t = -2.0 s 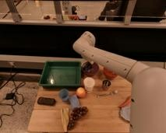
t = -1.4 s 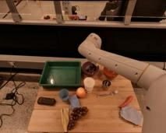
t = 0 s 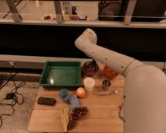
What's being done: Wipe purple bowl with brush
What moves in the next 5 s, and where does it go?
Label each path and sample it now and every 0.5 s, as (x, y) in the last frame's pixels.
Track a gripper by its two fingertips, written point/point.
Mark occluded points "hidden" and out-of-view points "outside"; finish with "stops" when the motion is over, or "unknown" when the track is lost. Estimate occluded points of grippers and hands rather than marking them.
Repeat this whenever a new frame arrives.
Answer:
small dark scrub brush: (90, 65) (89, 66) (91, 67) (94, 66) (91, 65) (91, 65) (91, 65) (91, 64) (91, 64) (92, 64) (93, 64)
robot's right gripper: (94, 58)/(93, 57) (91, 59)/(90, 59) (94, 61)/(93, 60) (97, 60)/(97, 60) (94, 58)/(94, 57) (91, 59)/(90, 58) (95, 59)/(94, 58) (96, 58)/(95, 57) (97, 58)/(97, 57) (97, 57)/(97, 57) (100, 58)/(99, 57)

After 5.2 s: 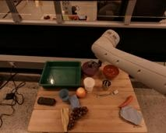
small dark scrub brush: (94, 65) (97, 67) (98, 68) (100, 68) (106, 70) (109, 77) (108, 81) (108, 82) (112, 87) (114, 92) (113, 96)
robot's right gripper: (101, 59)/(100, 58) (106, 61)/(105, 60) (106, 61)/(105, 60) (108, 62)/(107, 61) (114, 65)/(113, 64) (120, 71)/(118, 70) (119, 74)/(118, 74) (119, 75)/(118, 74) (123, 80)/(121, 80) (125, 86)/(124, 85) (124, 90)/(123, 90)

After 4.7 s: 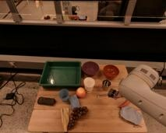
small dark scrub brush: (114, 93) (113, 97) (112, 100) stops
robot's right gripper: (126, 88)/(124, 87) (123, 91)/(121, 91) (120, 93)/(119, 93) (120, 94)/(119, 93) (120, 94)/(119, 93) (123, 95)/(115, 92) (128, 97)/(111, 90) stops

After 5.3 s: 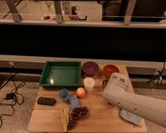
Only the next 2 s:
robot's right gripper: (128, 97)/(111, 90) (129, 96)/(111, 89) (131, 95)/(113, 87) stops

